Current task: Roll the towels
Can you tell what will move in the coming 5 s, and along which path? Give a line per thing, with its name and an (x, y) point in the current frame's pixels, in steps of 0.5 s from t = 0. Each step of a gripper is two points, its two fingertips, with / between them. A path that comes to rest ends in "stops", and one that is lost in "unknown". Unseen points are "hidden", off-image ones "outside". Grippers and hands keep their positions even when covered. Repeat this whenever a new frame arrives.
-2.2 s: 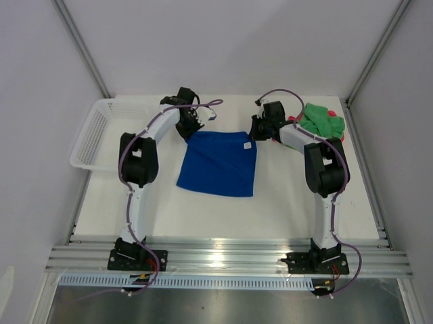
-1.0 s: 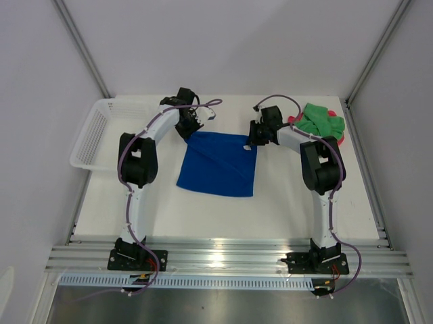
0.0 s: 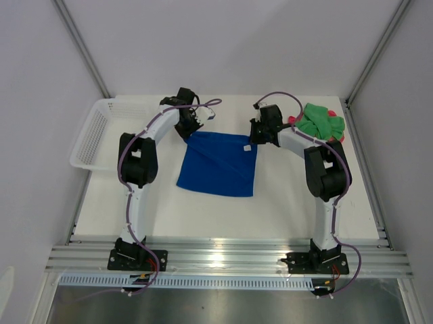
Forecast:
robot's left gripper: (188, 139)/(188, 139) (188, 139)/(188, 139) (187, 139)/(187, 139) (187, 139)/(187, 139) (187, 139)/(187, 139) (187, 139)/(187, 139) (187, 139)/(187, 139) (189, 131)/(189, 131) (191, 124)/(191, 124) (188, 123)/(192, 129) (183, 123)/(190, 131)
robot's right gripper: (249, 141)/(249, 141) (247, 145)/(251, 145) (246, 146)/(250, 146) (243, 147)/(248, 146) (243, 143)/(248, 142) (243, 145)/(245, 144) (247, 145)/(247, 145) (256, 138)/(256, 138) (258, 135)/(258, 135) (258, 138)/(258, 138) (259, 136)/(266, 137)

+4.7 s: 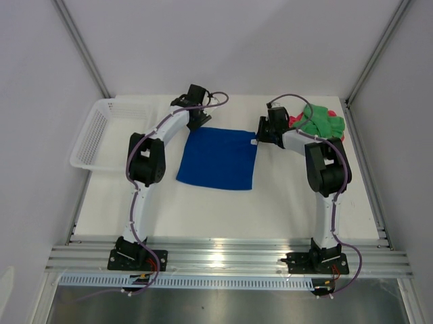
blue towel: (219, 159) (219, 159) (219, 159) (220, 160) (221, 161) (221, 162) (221, 165) (220, 168) (220, 171) stops
robot's left gripper: (186, 119)/(193, 128) (181, 134)/(186, 139) (184, 171)/(186, 172) (182, 176)/(184, 179) (176, 162)/(181, 170) (181, 177)/(181, 186) (183, 175)/(183, 181) (182, 183)/(182, 183) (180, 191)/(180, 191) (182, 194)/(182, 194) (181, 195)/(181, 195)
robot's right gripper: (257, 137)/(262, 138) (258, 142)/(260, 142) (245, 178)/(245, 178) (247, 183)/(247, 183) (249, 177)/(261, 177) (248, 187)/(260, 189) (248, 184)/(254, 185) (254, 193)/(255, 193) (254, 184)/(265, 179) (250, 207)/(252, 193) (249, 199)/(249, 198)

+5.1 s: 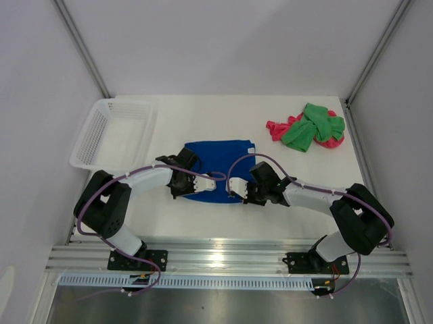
blue towel: (219, 171) (219, 185) (220, 184) stops
robot's left gripper: (181, 195)/(181, 195) (178, 207)/(178, 207) (180, 200)/(180, 200) (179, 200)/(179, 200) (180, 200)/(180, 201) (180, 200)/(180, 201) (179, 198)/(181, 201) (179, 183)/(182, 188) (183, 196)/(185, 204) (186, 195)/(186, 205) (185, 197)/(185, 200)
robot's right gripper: (249, 199)/(249, 198) (251, 217)/(251, 217) (252, 211)/(252, 205) (251, 193)/(255, 185) (239, 205)/(241, 202) (229, 208)/(230, 207) (225, 203)/(226, 202) (226, 197)/(227, 196) (226, 197)/(227, 196) (226, 197)/(228, 196) (229, 195)/(232, 191)

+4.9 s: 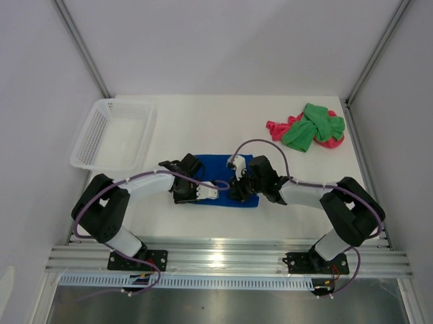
blue towel: (220, 181) (219, 181) (219, 182) (219, 183) (215, 195) (215, 201) (216, 201) (216, 200) stops
robot's left gripper: (185, 197)/(185, 203) (185, 199)/(185, 199) (186, 203)/(186, 203) (185, 204)/(185, 204) (179, 213)/(179, 213) (178, 211)/(179, 215) (180, 204)/(182, 212) (180, 212)/(180, 212) (179, 208)/(179, 208) (178, 207)/(179, 208) (176, 201)/(179, 205)
robot's right gripper: (228, 196)/(230, 193) (242, 197)/(245, 190) (250, 214)/(252, 202) (249, 205)/(249, 202) (247, 217)/(247, 217) (248, 216)/(248, 216) (248, 217)/(248, 217) (247, 213)/(248, 210) (245, 195)/(249, 186) (236, 212)/(236, 211) (234, 208)/(234, 208)

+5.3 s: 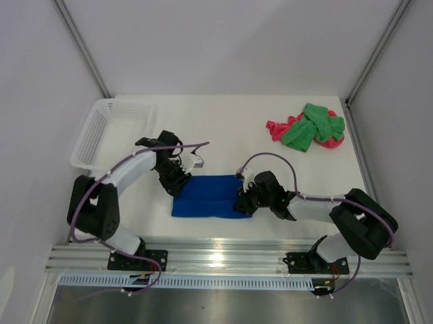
blue towel: (213, 197) (213, 197) (213, 197) (213, 197) (213, 198) (212, 200) (210, 209) stops
robot's left gripper: (175, 191)/(179, 197) (177, 206)/(178, 218) (180, 204)/(180, 213) (180, 208)/(180, 208) (180, 212)/(180, 212) (179, 213)/(179, 213) (174, 223)/(173, 224) (175, 214)/(175, 215) (176, 210)/(176, 214) (176, 209)/(177, 214) (175, 202)/(176, 208)
robot's right gripper: (233, 207)/(234, 207) (233, 207)/(234, 207) (233, 207)/(235, 206) (237, 208)/(241, 199) (247, 219)/(249, 207) (246, 211)/(246, 209) (244, 219)/(244, 218) (244, 215)/(245, 210) (245, 198)/(249, 186) (228, 215)/(229, 212) (227, 208)/(227, 207)

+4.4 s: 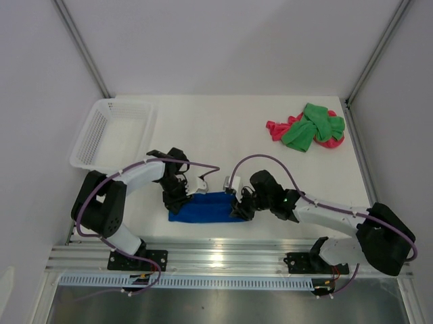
blue towel: (210, 208) (210, 207) (210, 206) (210, 206) (210, 206) (210, 206) (210, 206) (210, 206) (210, 206) (209, 212) (210, 217)
robot's left gripper: (176, 209)/(177, 214) (175, 203)/(177, 209) (176, 189)/(178, 197) (177, 204)/(177, 217) (176, 203)/(177, 218) (177, 196)/(179, 211) (174, 210)/(175, 224) (175, 211)/(175, 211) (176, 215)/(176, 215) (174, 219)/(174, 219) (172, 220)/(172, 222)
robot's right gripper: (229, 215)/(230, 212) (227, 209)/(227, 207) (226, 205)/(227, 203) (226, 205)/(227, 203) (226, 205)/(228, 203) (226, 205)/(228, 203) (226, 205)/(228, 203) (230, 210)/(234, 199) (243, 220)/(243, 206) (242, 218)/(242, 216) (243, 223)/(242, 220)

